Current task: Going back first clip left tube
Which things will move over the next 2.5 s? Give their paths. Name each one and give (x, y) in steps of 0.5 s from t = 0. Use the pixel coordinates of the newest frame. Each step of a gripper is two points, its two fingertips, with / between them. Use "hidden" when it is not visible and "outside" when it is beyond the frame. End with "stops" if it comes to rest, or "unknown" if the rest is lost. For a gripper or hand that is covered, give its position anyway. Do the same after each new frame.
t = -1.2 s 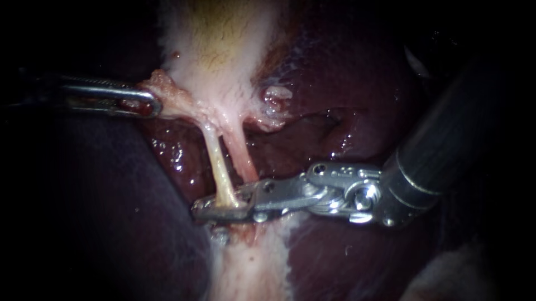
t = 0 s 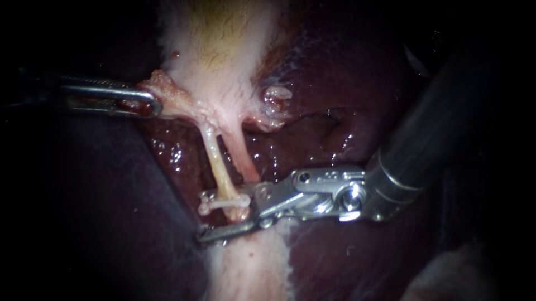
yellowish tube: (219, 170) (219, 169) (219, 169) (222, 170) (228, 171) (235, 172)
pale gallbladder: (216, 59) (216, 59) (216, 59) (219, 59) (223, 59) (228, 59)
left gripper: (159, 100)/(157, 112) (159, 100)/(157, 112) (158, 100)/(157, 112) (164, 100)/(162, 112) (173, 101)/(171, 112) (183, 101)/(181, 113)
right gripper: (204, 196)/(198, 239) (244, 176)/(241, 223) (284, 155)/(284, 206) (307, 146)/(308, 199) (318, 144)/(320, 198) (329, 142)/(332, 196)

